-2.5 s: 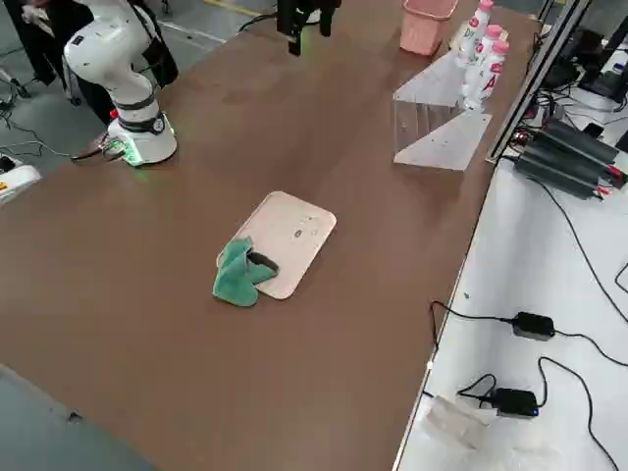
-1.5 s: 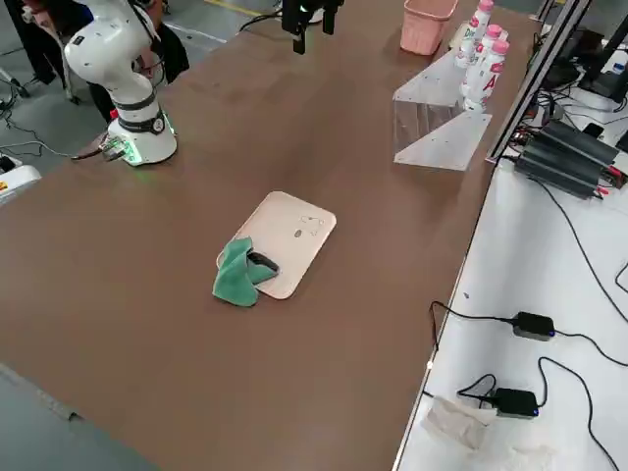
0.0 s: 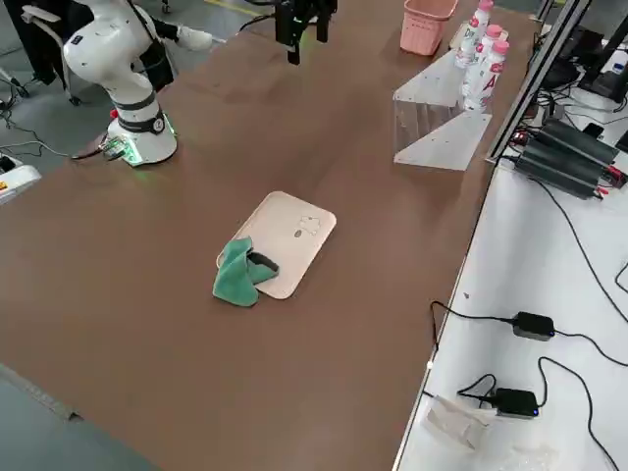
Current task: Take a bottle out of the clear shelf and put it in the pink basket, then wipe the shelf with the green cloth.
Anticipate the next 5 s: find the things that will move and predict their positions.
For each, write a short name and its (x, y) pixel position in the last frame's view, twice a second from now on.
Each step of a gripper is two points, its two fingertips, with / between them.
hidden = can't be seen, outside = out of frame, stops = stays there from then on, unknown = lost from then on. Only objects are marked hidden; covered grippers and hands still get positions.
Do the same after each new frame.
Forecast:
white bottle with pink cap: (474, 33) (474, 33) (474, 33) (474, 33) (474, 33) (474, 33) (474, 33) (478, 27) (482, 20) (484, 13) (476, 7)
robot's right gripper: (295, 61)/(321, 41) (293, 65)/(318, 44) (293, 65)/(319, 44) (281, 100)/(301, 70) (261, 159)/(275, 120) (246, 221)/(258, 180) (228, 266)/(242, 229) (220, 293)/(237, 259) (216, 304)/(235, 273) (213, 306)/(231, 275) (215, 300)/(231, 270)

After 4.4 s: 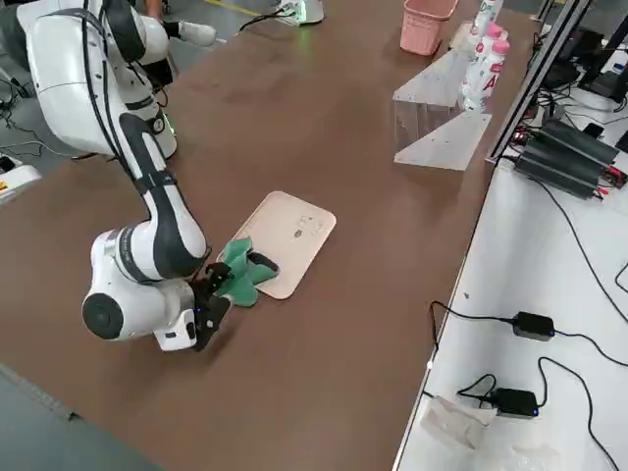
green cloth: (241, 272) (241, 272) (241, 272) (243, 271) (245, 269) (248, 265) (266, 250) (309, 208) (362, 100) (388, 75) (407, 72)
white bottle with pink cap: (486, 14) (478, 8) (470, 3) (459, 1) (447, 1) (435, 2) (428, 6) (427, 18) hidden hidden hidden
robot's right gripper: (213, 306)/(231, 275) (214, 301)/(231, 271) (218, 298)/(234, 268) (223, 293)/(238, 264) (227, 285)/(240, 259) (235, 272)/(236, 269) (257, 251)/(257, 248) (322, 177)/(323, 175) (376, 68)/(377, 66) (403, 26)/(403, 25) (412, 40)/(412, 38)

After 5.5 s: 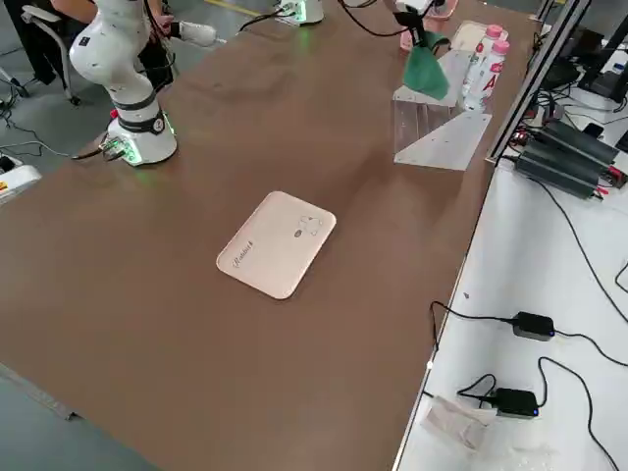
green cloth: (426, 68) (432, 81) (440, 81) (446, 83) (446, 89) (446, 91) (446, 88) (446, 85) (446, 86) (446, 92) (446, 99)
robot's right gripper: (424, 45)/(424, 43) (428, 61)/(428, 60) (444, 61)/(443, 60) (446, 62)/(445, 61) (446, 64)/(445, 62) (443, 76)/(443, 74) (441, 72)/(440, 71) (445, 60)/(445, 59) (449, 66)/(449, 65) (454, 74)/(454, 73) (456, 87)/(455, 86)

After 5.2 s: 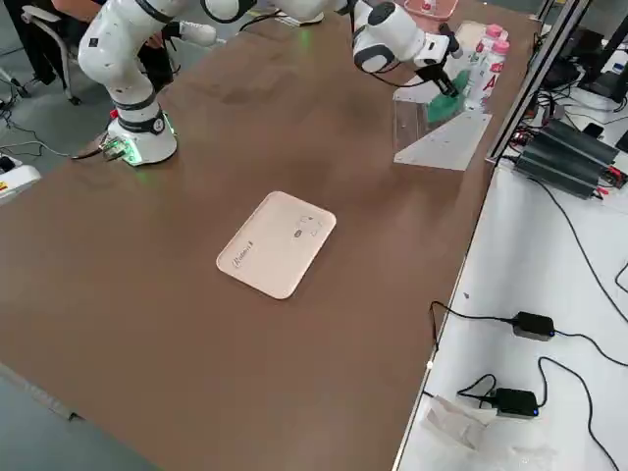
green cloth: (446, 101) (446, 100) (446, 96) (445, 89) (445, 89) (446, 100) (446, 98) (445, 89) (444, 80) (448, 95) (433, 97)
robot's right gripper: (456, 93)/(455, 92) (454, 98)/(454, 97) (446, 78)/(445, 77) (446, 68)/(446, 67) (455, 79)/(455, 78) (455, 100)/(455, 99) (449, 89)/(449, 88) (446, 65)/(445, 64) (449, 68)/(449, 67) (454, 87)/(453, 85) (432, 76)/(432, 75)

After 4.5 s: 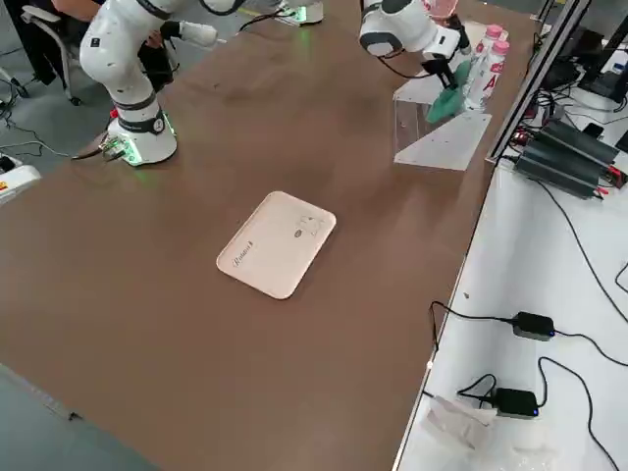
green cloth: (448, 95) (433, 97) (417, 99) (406, 102) (398, 105) (397, 109) (402, 114) (405, 110) (407, 101) (411, 112) (413, 119)
robot's right gripper: (454, 87)/(453, 85) (432, 76)/(432, 75) (405, 84)/(405, 83) (402, 93)/(401, 92) (392, 89)/(392, 88) (406, 94)/(405, 93) (409, 103)/(409, 102) (414, 99)/(413, 98) (418, 87)/(417, 85) (423, 96)/(422, 95) (426, 123)/(425, 122)

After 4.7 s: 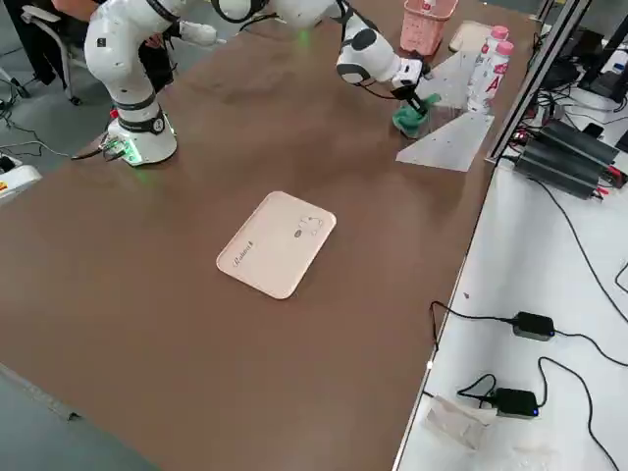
green cloth: (413, 116) (413, 121) (411, 118) (411, 111) (415, 114) (414, 123) (393, 124) (372, 126) (343, 140) (309, 170) (286, 199)
robot's right gripper: (424, 111)/(424, 110) (425, 123)/(425, 122) (420, 113)/(419, 112) (419, 95)/(419, 93) (426, 108)/(425, 107) (430, 109)/(429, 108) (407, 93)/(406, 92) (384, 90)/(384, 88) (351, 114)/(351, 112) (302, 145)/(302, 143) (265, 187)/(265, 184)

